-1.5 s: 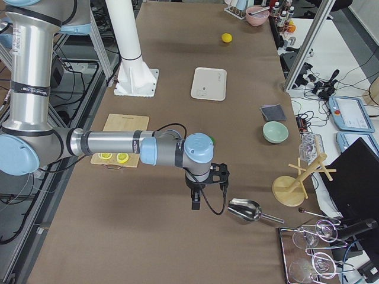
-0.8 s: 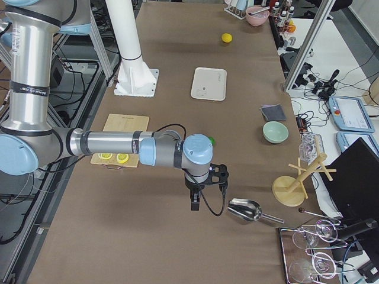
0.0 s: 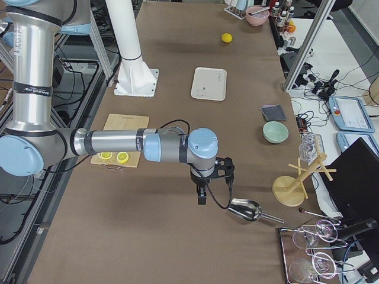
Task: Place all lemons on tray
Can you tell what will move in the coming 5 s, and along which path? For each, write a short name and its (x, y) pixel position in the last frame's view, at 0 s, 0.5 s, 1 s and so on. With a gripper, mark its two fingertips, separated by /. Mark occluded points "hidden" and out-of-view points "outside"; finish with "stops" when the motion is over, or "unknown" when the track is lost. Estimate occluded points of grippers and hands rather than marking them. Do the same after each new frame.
robot's left gripper: outside outside outside outside outside/(225, 4) (232, 21)/(227, 26) (229, 27)/(224, 32) stops
robot's right gripper: (201, 178)/(202, 200) (203, 173)/(204, 195) (208, 165)/(209, 187) (215, 158)/(219, 179) (221, 151)/(223, 170) (228, 144)/(230, 162) (231, 135)/(233, 152) (230, 133)/(231, 149) (227, 130)/(228, 145) stops

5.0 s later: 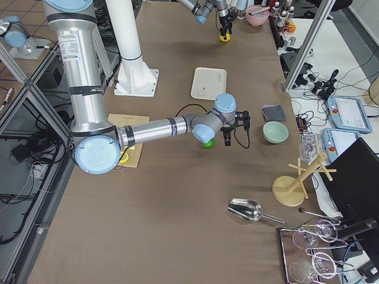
yellow lemon: (225, 37) (226, 33) (228, 29) (231, 26) (235, 24) (231, 34) (228, 44) (224, 54) (218, 63) hidden hidden
green lemon: (208, 142) (208, 142) (208, 142) (208, 142) (208, 142) (208, 142) (208, 142) (210, 133) (215, 112) (215, 98) (213, 93)
robot's left gripper: (229, 26)/(224, 32) (227, 27)/(223, 32) (229, 22)/(226, 26) (234, 15)/(232, 19) (237, 15)/(235, 19) (234, 28)/(232, 30) (229, 42)/(228, 45) (226, 49)/(226, 51) (220, 58)/(220, 62) (215, 66)/(215, 70) (217, 63)/(216, 68)
robot's right gripper: (227, 128)/(228, 143) (227, 127)/(228, 143) (225, 126)/(226, 141) (218, 128)/(222, 142) (211, 131)/(216, 145) (209, 132)/(214, 146) (209, 134)/(214, 147) (212, 131)/(215, 139) (218, 108)/(220, 116) (220, 88)/(221, 95) (217, 79)/(219, 86)

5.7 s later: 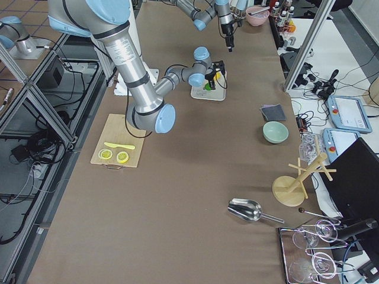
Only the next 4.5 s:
robot's left gripper: (232, 42)/(230, 47) (237, 33)/(235, 38) (240, 22)/(238, 28) (240, 8)/(236, 15) (231, 1)/(228, 8) outside outside outside stops
robot's right gripper: (213, 83)/(214, 89) (216, 83)/(217, 93) (227, 81)/(229, 93) (229, 119)/(236, 134) (232, 147)/(237, 163) (225, 160)/(229, 179) (212, 172)/(216, 194) (206, 178)/(209, 199) (205, 179)/(207, 200) (207, 186)/(210, 207)

